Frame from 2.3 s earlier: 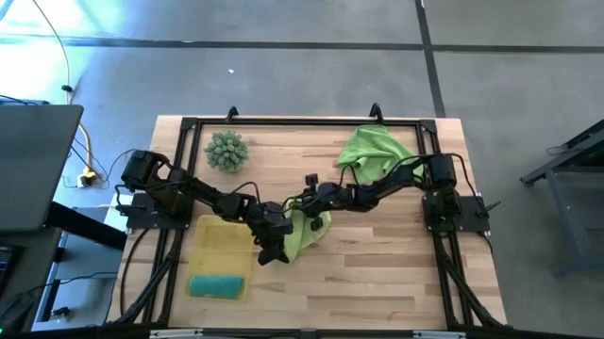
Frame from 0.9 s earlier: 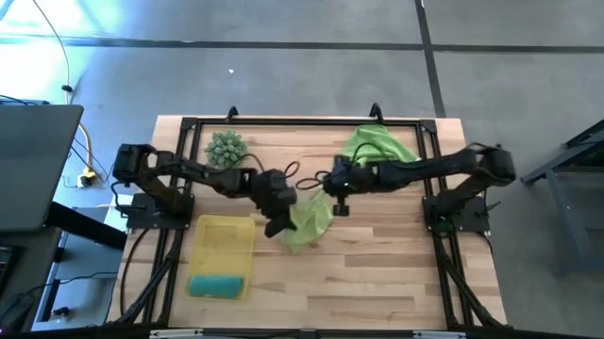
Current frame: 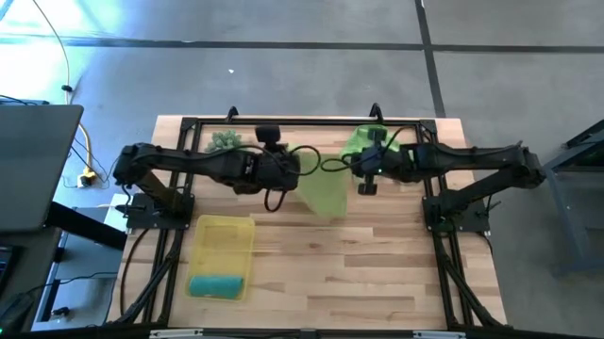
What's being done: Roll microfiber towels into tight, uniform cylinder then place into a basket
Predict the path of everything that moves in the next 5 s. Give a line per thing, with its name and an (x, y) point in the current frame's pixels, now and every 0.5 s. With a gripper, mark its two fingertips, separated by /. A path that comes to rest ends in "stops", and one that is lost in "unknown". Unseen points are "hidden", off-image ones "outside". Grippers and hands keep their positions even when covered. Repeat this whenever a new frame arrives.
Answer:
light green microfiber towel: (320, 182) (324, 153) (324, 146) (318, 177) (318, 227) (319, 228) (320, 224) (320, 222) stops
robot's left gripper: (287, 142)/(287, 142) (295, 141)/(295, 141) (282, 114)/(282, 114) (286, 188)/(286, 188) (282, 254)/(282, 254) (293, 230)/(293, 230) (296, 210)/(296, 210) (292, 212)/(292, 212) (293, 205)/(293, 205) (293, 202)/(293, 202) (296, 197)/(296, 197)
robot's right gripper: (353, 156)/(353, 156) (361, 148)/(361, 148) (358, 124)/(358, 124) (348, 192)/(348, 192) (354, 255)/(354, 255) (359, 248)/(359, 248) (357, 228)/(357, 228) (356, 218)/(356, 218) (357, 211)/(357, 211) (357, 207)/(357, 206) (359, 200)/(359, 193)

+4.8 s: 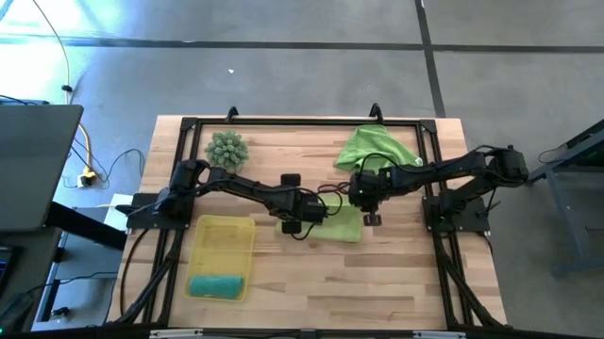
robot's left gripper: (293, 198)/(293, 199) (296, 197)/(296, 197) (295, 199)/(295, 199) (291, 191)/(291, 197) (295, 209)/(295, 218) (298, 211)/(299, 217) (290, 216)/(292, 221) (281, 233)/(283, 238) (294, 209)/(295, 214) (287, 199)/(289, 204) (286, 193)/(288, 198)

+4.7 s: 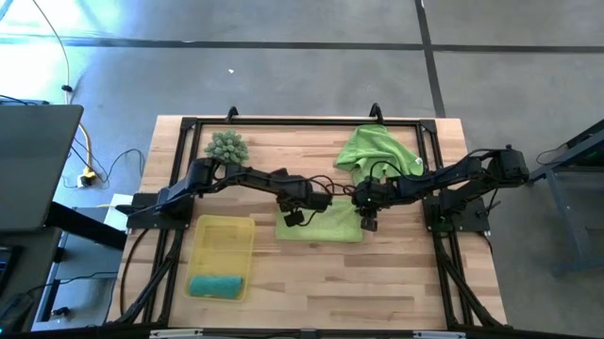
light green microfiber towel: (320, 219) (320, 219) (320, 219) (320, 219) (320, 219) (315, 211) (310, 202) (307, 201) (304, 200) stops
robot's left gripper: (281, 195)/(283, 199) (288, 203)/(288, 208) (280, 222)/(281, 229) (280, 221)/(280, 228) (293, 231)/(294, 238) (316, 239)/(317, 246) (326, 241)/(327, 249) (331, 228)/(331, 236) (331, 226)/(333, 233) (337, 217)/(339, 224) (346, 201)/(348, 208)
robot's right gripper: (355, 212)/(356, 206) (356, 215)/(356, 209) (351, 235)/(349, 229) (317, 228)/(317, 221) (326, 228)/(323, 222) (315, 227)/(313, 221) (308, 208)/(308, 202) (335, 218)/(332, 212) (316, 220)/(316, 214) (313, 212)/(312, 205) (309, 201)/(308, 194)

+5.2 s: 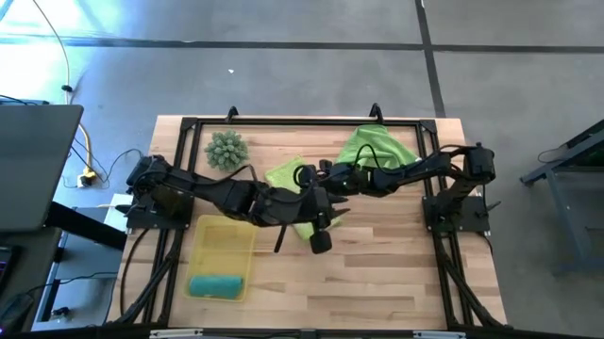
robot's left gripper: (348, 202)/(350, 210) (349, 205)/(350, 213) (349, 207)/(350, 215) (332, 208)/(334, 215) (290, 208)/(292, 213) (298, 207)/(300, 212) (287, 195)/(290, 198) (286, 194)/(288, 198) (292, 183)/(294, 187) (294, 221)/(294, 227) (294, 222)/(291, 231)
robot's right gripper: (304, 196)/(304, 189) (313, 198)/(312, 192) (317, 201)/(316, 195) (320, 205)/(318, 198) (315, 206)/(314, 200) (320, 196)/(318, 190) (329, 216)/(327, 210) (322, 216)/(320, 209) (326, 218)/(324, 212) (339, 214)/(337, 208) (343, 220)/(341, 214)

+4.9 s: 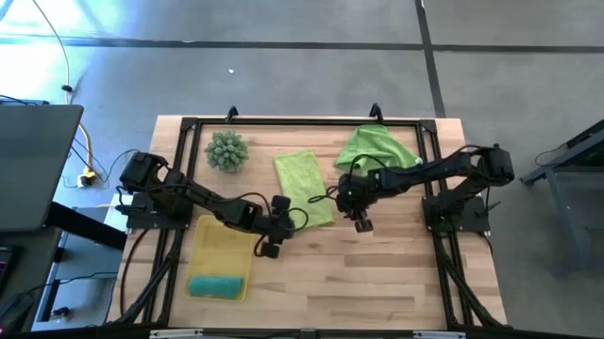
light green microfiber towel: (305, 189) (305, 189) (305, 189) (304, 189) (304, 189) (304, 189) (303, 191) (300, 197) stops
robot's left gripper: (294, 223)/(291, 233) (296, 222)/(292, 230) (295, 225)/(294, 229) (294, 228)/(294, 229) (296, 227)/(296, 228) (297, 227)/(297, 228) (297, 230)/(297, 231) (302, 237)/(302, 238) (297, 237)/(297, 238) (289, 227)/(290, 228) (288, 223)/(288, 224)
robot's right gripper: (344, 218)/(342, 212) (343, 222)/(341, 216) (337, 224)/(334, 218) (358, 226)/(355, 220) (340, 218)/(338, 211) (335, 225)/(331, 215) (328, 220)/(327, 218) (331, 223)/(331, 223) (322, 215)/(322, 215) (320, 214)/(320, 213) (329, 218)/(328, 212)

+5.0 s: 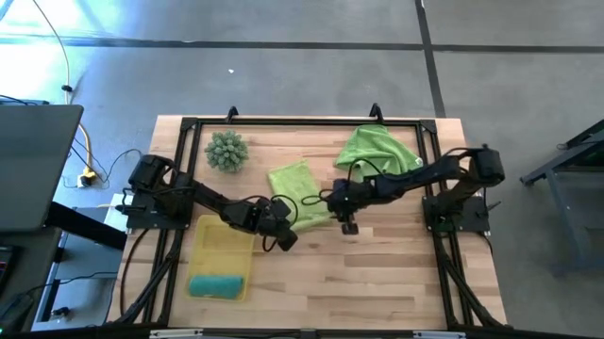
light green microfiber towel: (298, 196) (298, 196) (297, 197) (297, 198) (297, 198) (305, 209) (303, 212) (302, 216) (301, 216) (301, 216) (305, 233)
robot's left gripper: (288, 223)/(288, 224) (288, 224)/(288, 225) (293, 226)/(294, 229) (294, 229)/(295, 238) (293, 225)/(294, 234) (294, 245)/(294, 246) (297, 255)/(298, 256) (295, 253)/(295, 253) (290, 255)/(290, 255) (285, 252)/(285, 253) (291, 267)/(292, 267)
robot's right gripper: (329, 218)/(328, 212) (324, 225)/(321, 216) (323, 223)/(321, 216) (323, 219)/(323, 219) (323, 220)/(323, 220) (329, 233)/(329, 232) (331, 237)/(330, 237) (328, 232)/(328, 232) (326, 235)/(326, 235) (324, 239)/(324, 239) (326, 244)/(326, 243)

